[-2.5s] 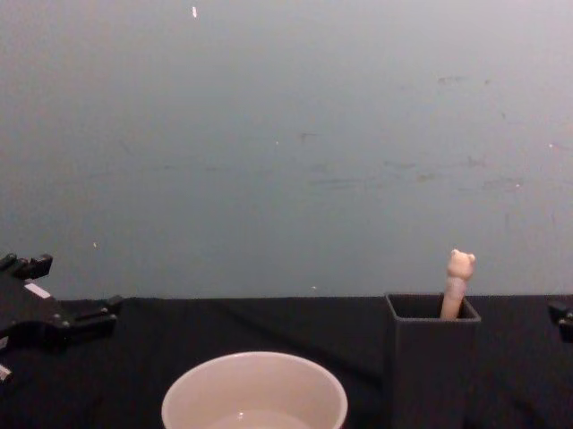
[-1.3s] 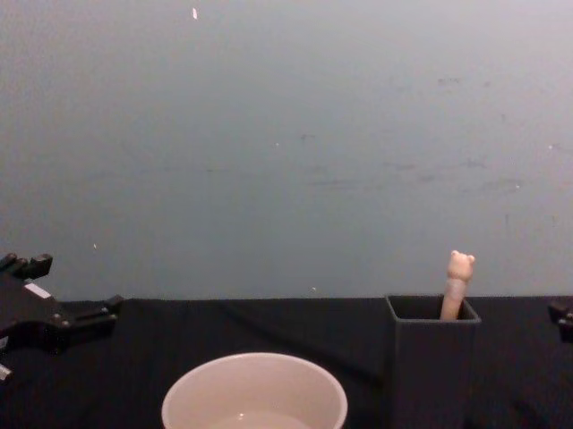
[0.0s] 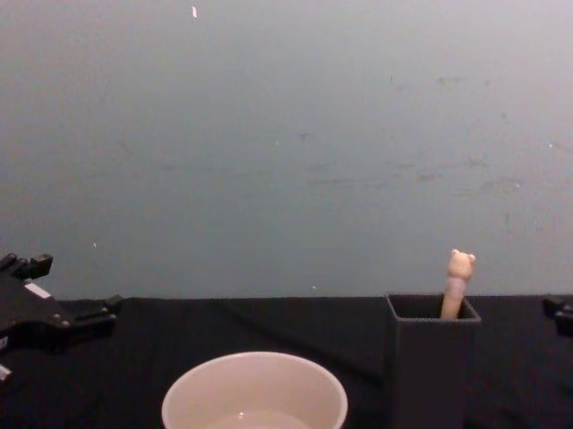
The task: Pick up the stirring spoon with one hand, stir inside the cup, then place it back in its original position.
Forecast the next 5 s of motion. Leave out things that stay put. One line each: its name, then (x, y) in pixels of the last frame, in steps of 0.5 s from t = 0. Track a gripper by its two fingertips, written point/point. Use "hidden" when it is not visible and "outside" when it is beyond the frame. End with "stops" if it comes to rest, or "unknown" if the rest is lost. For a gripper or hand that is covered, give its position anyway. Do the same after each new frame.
metal spoon with pink bear handle: (442, 336) (442, 336) (442, 336) (442, 336) (442, 336) (443, 336) (445, 336) (446, 324) (445, 289) (442, 226) (424, 179)
robot's right gripper: (554, 305)/outside (506, 298)/(562, 281) (438, 282)/(491, 269) (411, 277)/(465, 264) (412, 277)/(466, 263) (420, 274)/(455, 265) (435, 271)/(447, 268) (434, 268)/(446, 265) (432, 220)/(444, 216) (434, 144)/(446, 140) (423, 85)/(435, 82)

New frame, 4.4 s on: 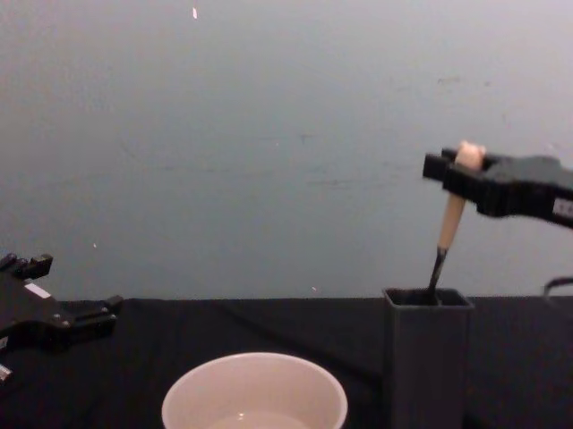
metal spoon with pink bear handle: (443, 240) (437, 172) (375, 211) (312, 250) (276, 302) (266, 336) (274, 342) (304, 349) (291, 348) (267, 343) (272, 346)
robot's right gripper: (433, 164)/(445, 160) (430, 89)/(443, 86) (361, 104)/(373, 101) (288, 152)/(301, 147) (254, 233)/(267, 225) (244, 264)/(256, 254) (246, 270)/(259, 260) (281, 273)/(293, 262) (256, 298)/(268, 284) (222, 277)/(235, 265) (248, 265)/(261, 255)

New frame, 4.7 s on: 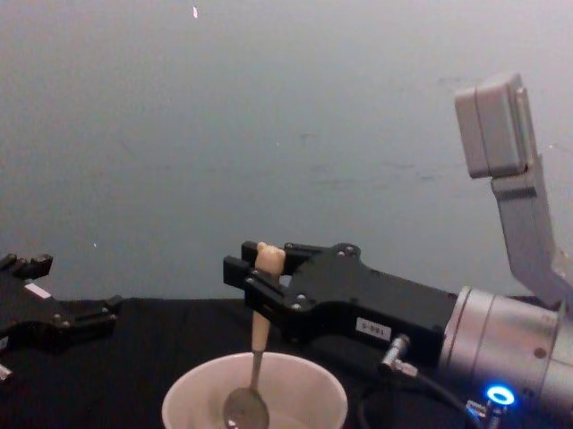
metal spoon with pink bear handle: (258, 341) (282, 348) (307, 355) (284, 377) (244, 367) (252, 358) (274, 351) (296, 361) (277, 389) (243, 365) (259, 350)
robot's right gripper: (234, 267)/(247, 256) (254, 266)/(267, 255) (285, 278)/(298, 266) (252, 303)/(265, 290) (208, 293)/(222, 279) (231, 283)/(245, 272) (246, 282)/(259, 271) (275, 289)/(287, 277) (240, 324)/(254, 309) (203, 293)/(217, 280) (229, 273)/(242, 262)

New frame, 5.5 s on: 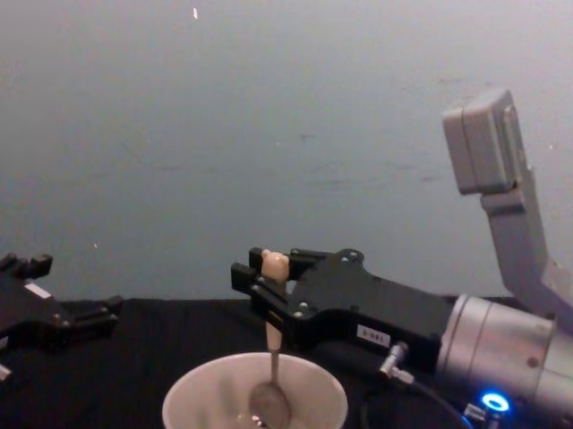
metal spoon with pink bear handle: (273, 344) (299, 361) (248, 386) (257, 360) (272, 320) (297, 259) (332, 205) (411, 177) (444, 203) (449, 255) (447, 301)
robot's right gripper: (242, 273)/(255, 262) (268, 289)/(280, 278) (214, 310)/(228, 296) (208, 279)/(222, 268) (235, 275)/(249, 265) (249, 233)/(262, 224) (320, 104)/(332, 98) (400, 79)/(412, 74) (433, 119)/(444, 114) (434, 178)/(446, 175) (433, 232)/(446, 229)

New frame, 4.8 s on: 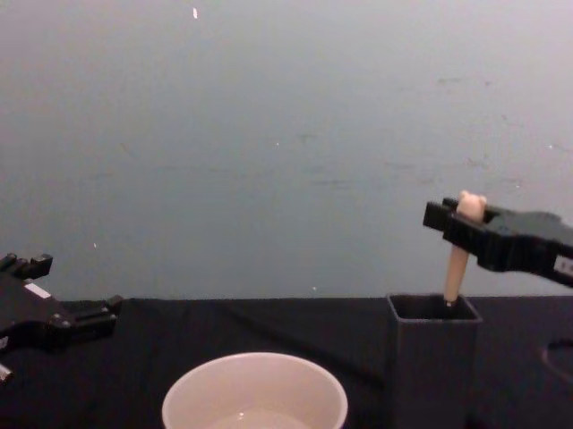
metal spoon with pink bear handle: (449, 290) (442, 319) (440, 327) (439, 333) (447, 337) stops
robot's right gripper: (435, 215)/(447, 212) (429, 249)/(441, 246) (424, 265)/(436, 261) (424, 265)/(436, 262) (408, 267)/(446, 257) (401, 264)/(457, 250) (488, 165)/(553, 160) (488, 300)/(553, 286) (483, 319)/(547, 303) stops

